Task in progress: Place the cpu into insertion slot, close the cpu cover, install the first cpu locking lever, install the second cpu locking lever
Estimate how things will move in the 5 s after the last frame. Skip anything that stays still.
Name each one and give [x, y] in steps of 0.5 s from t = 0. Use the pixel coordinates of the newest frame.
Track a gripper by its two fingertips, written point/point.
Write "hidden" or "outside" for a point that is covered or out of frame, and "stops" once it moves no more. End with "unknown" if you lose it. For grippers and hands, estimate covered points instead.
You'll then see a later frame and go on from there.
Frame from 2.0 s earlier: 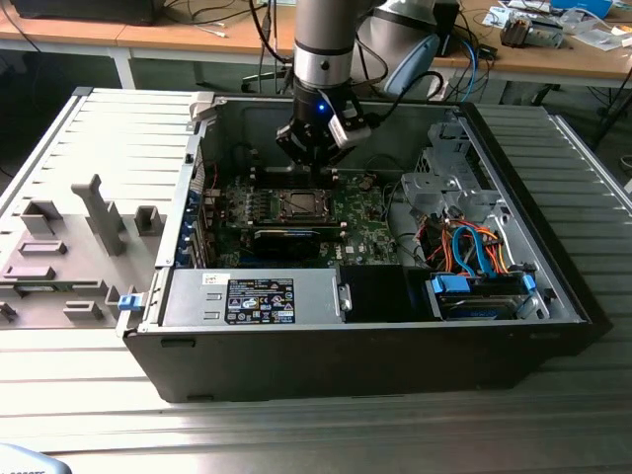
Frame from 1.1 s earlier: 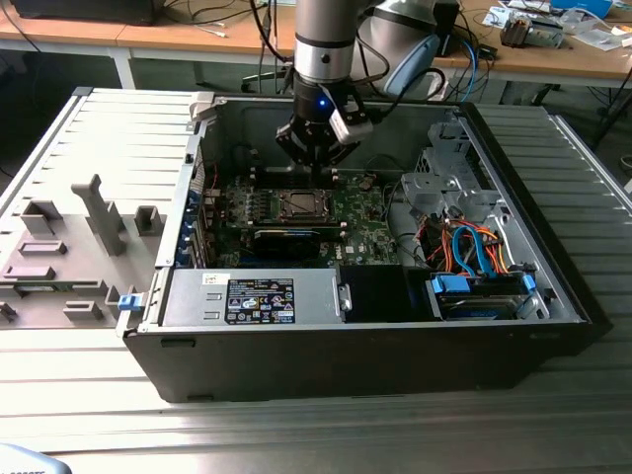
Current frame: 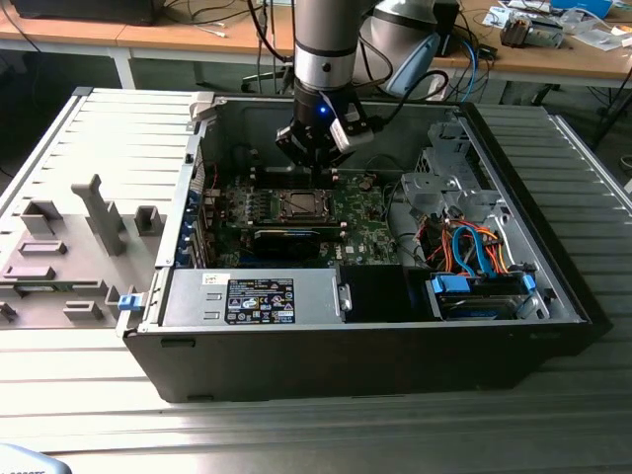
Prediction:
gripper: [316, 186]/[315, 186] [316, 186]/[315, 186] [316, 186]/[315, 186] [316, 189]/[316, 189] [316, 194]/[316, 194] [317, 195]/[316, 195] [316, 206]/[316, 206] [309, 208]/[309, 208] [303, 213]/[302, 213] [293, 218]/[292, 218] [287, 223]/[287, 223]

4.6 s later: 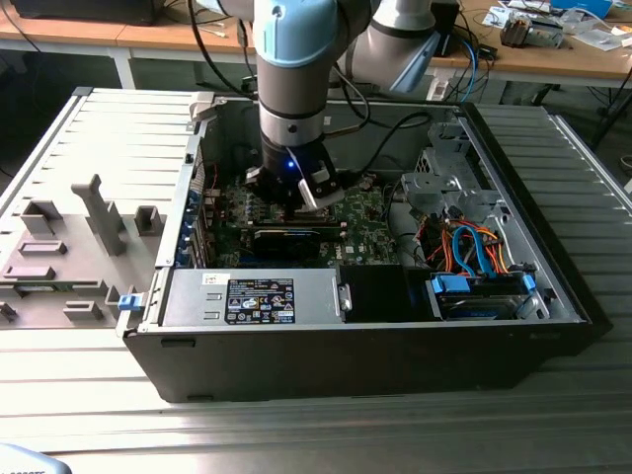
gripper: [291, 219]/[291, 219] [287, 223]/[286, 223] [283, 223]/[283, 223] [277, 221]/[277, 221] [277, 221]/[276, 221] [277, 221]/[277, 221] [277, 222]/[277, 222] [277, 222]/[277, 222] stops

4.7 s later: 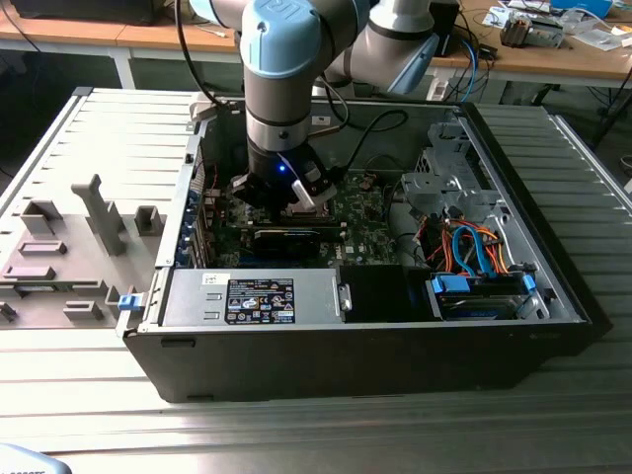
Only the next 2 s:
gripper: [277, 219]/[276, 219] [285, 217]/[285, 217] [298, 215]/[298, 215] [303, 208]/[303, 209] [303, 206]/[303, 206]

